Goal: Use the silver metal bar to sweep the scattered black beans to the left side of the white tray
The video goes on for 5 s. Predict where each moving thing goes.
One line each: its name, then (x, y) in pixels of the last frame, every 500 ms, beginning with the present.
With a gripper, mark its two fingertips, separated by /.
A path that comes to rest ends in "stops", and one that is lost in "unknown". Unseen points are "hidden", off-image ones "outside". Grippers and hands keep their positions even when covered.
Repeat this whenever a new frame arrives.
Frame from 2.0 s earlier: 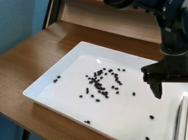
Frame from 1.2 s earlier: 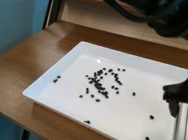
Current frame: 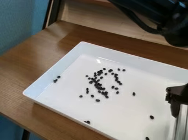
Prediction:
silver metal bar: (183, 120) (182, 120) (175, 119) (155, 107) (127, 87) (94, 73) (65, 75) (92, 74) (133, 94) (175, 132) (160, 130)
black beans: (102, 83) (102, 83) (102, 83) (102, 83) (99, 83) (89, 83) (70, 82) stops
black robot gripper: (176, 118)/(187, 125) (170, 115)/(187, 122) (166, 118)/(183, 122) (148, 106)/(163, 109) (121, 86)/(134, 89) (89, 74)/(100, 76) (60, 75)/(72, 77) (86, 73)/(99, 75) (126, 94)/(141, 95) (167, 128)/(180, 132) (153, 126)/(165, 130)

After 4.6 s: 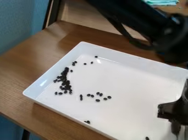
silver metal bar: (183, 139) (154, 127) (125, 115) (98, 104) (74, 90) (76, 88) (93, 99) (103, 105) (89, 92) (74, 79) (60, 67)
black beans: (71, 83) (71, 83) (71, 83) (70, 82) (69, 82) (68, 82) (68, 82) (68, 82) (67, 82) (66, 81) (65, 81)
black robot gripper: (176, 135)/(187, 139) (147, 123)/(160, 128) (118, 112)/(132, 117) (93, 100)/(106, 105) (71, 85)/(83, 90) (73, 84)/(85, 89) (89, 96)/(101, 101) (99, 102)/(111, 107) (85, 89)/(98, 94) (71, 77)/(84, 81) (57, 64)/(70, 68)

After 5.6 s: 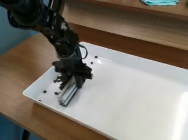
silver metal bar: (71, 88) (69, 79) (66, 75) (79, 81) (81, 90) (65, 89) (71, 79) (102, 74) (104, 70) (97, 67) (84, 65)
black beans: (65, 80) (62, 79) (60, 79) stops
black robot gripper: (68, 82)/(80, 88) (66, 75)/(78, 80) (63, 72)/(74, 77) (76, 78)/(88, 83) (78, 86)/(90, 91) (62, 83)/(74, 88) (67, 74)/(80, 79) (97, 73)/(109, 75) (99, 70)/(110, 72) (92, 68)/(103, 68) (79, 65)/(90, 66)

